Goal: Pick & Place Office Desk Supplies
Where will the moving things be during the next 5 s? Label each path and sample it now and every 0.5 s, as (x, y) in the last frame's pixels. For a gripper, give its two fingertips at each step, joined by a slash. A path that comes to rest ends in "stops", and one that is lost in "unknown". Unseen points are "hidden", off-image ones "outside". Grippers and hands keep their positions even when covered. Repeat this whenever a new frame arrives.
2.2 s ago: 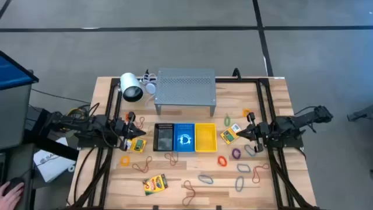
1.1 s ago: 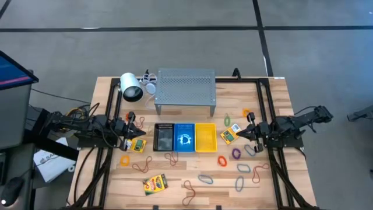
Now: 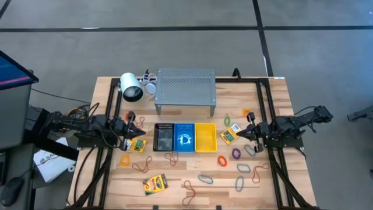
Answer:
robot's left gripper: (146, 133)/(146, 133) (143, 130)/(143, 130) (147, 133)/(147, 133) (148, 130)/(148, 130) (151, 129)/(151, 129) (154, 130)/(154, 130) (155, 132)/(155, 132) stops
robot's right gripper: (236, 134)/(236, 134) (236, 134)/(236, 134) (245, 126)/(245, 126) (241, 122)/(241, 122) (232, 131)/(232, 130) (218, 131)/(220, 123) (223, 131)/(226, 123) (225, 129)/(227, 121) (224, 128)/(227, 121) (225, 125)/(226, 124) (227, 126)/(227, 126)

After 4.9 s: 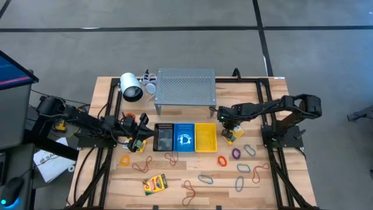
green hair tie: hidden hidden hidden hidden (195, 147) (193, 148) (192, 148) (188, 147) stops
robot's left gripper: (156, 133)/(156, 133) (156, 133)/(156, 133) (156, 135)/(156, 135) (167, 137)/(166, 140) (183, 141)/(182, 147) (187, 140)/(185, 147) (187, 141)/(185, 148) (187, 142)/(185, 148) (187, 143)/(185, 149) (187, 143)/(185, 149) (186, 147)/(185, 148)
robot's right gripper: (226, 125)/(226, 125) (225, 127)/(225, 127) (220, 130)/(220, 130) (206, 143)/(206, 143) (199, 151)/(199, 151) (198, 151)/(198, 151) (197, 150)/(197, 150) (191, 151)/(191, 151) stops

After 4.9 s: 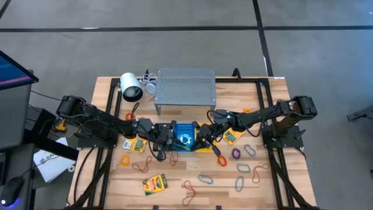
green hair tie: (185, 148) (183, 144) (180, 141) (177, 137) (172, 133) (171, 134) (163, 130) (165, 134) (168, 138) (168, 141) (167, 142)
robot's left gripper: (186, 147)/(185, 149) (186, 147)/(185, 148) (186, 146)/(185, 147) (174, 134)/(174, 135) (173, 132)/(172, 133) (170, 133)/(169, 134) (163, 129)/(162, 130) (166, 132)/(166, 133) (169, 138)/(169, 139) stops
robot's right gripper: (190, 150)/(190, 150) (191, 152)/(189, 148) (194, 148)/(189, 139) (208, 140)/(205, 130) (208, 138)/(205, 129) (220, 136)/(216, 125) (230, 139)/(225, 129) stops

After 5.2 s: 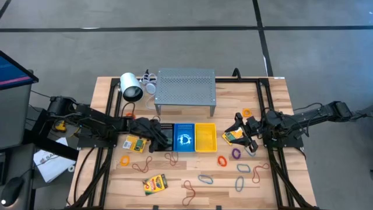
robot's left gripper: (167, 139)/(167, 140) (166, 140)/(166, 141) (166, 140)/(166, 141) (166, 140)/(167, 142) (169, 140)/(169, 143) (163, 137)/(163, 142) (152, 138)/(153, 142) (146, 141)/(147, 145) (146, 146)/(147, 149) (152, 146)/(153, 150) (153, 147)/(153, 151)

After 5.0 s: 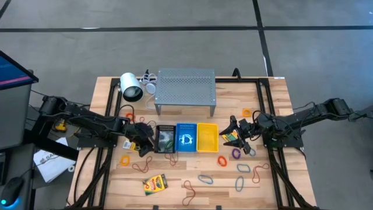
robot's left gripper: (153, 147)/(153, 151) (145, 156)/(146, 159) (149, 151)/(149, 154) (157, 131)/(155, 136) (161, 120)/(161, 126) stops
robot's right gripper: (223, 144)/(219, 135) (223, 144)/(219, 135) (223, 144)/(219, 134) (220, 136)/(217, 127) (228, 125)/(232, 117) (239, 122)/(246, 116) (238, 116)/(245, 111) (241, 118)/(247, 114) (237, 117)/(244, 113) stops

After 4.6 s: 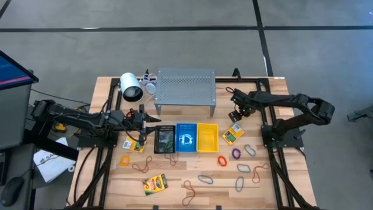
yellow-orange hair tie: hidden (245, 115) (244, 116) (241, 119) (238, 122) hidden hidden (191, 148) (188, 155) (187, 153) (183, 143)
robot's left gripper: (161, 121)/(162, 126) (161, 121)/(162, 126) (161, 121)/(162, 126) (161, 121)/(162, 126) (161, 121)/(162, 126) (161, 121)/(162, 126) (162, 130)/(161, 135) (171, 136)/(169, 141) (178, 142)/(174, 147) (177, 142)/(174, 148) (175, 141)/(172, 146)
robot's right gripper: (237, 117)/(244, 113) (237, 118)/(244, 114) (238, 117)/(241, 116) (238, 118)/(238, 118) (232, 120)/(232, 120) (217, 126)/(217, 126) (193, 141)/(193, 141) (192, 151)/(192, 151) (188, 156)/(188, 156) (189, 158)/(189, 158) (184, 146)/(184, 146)

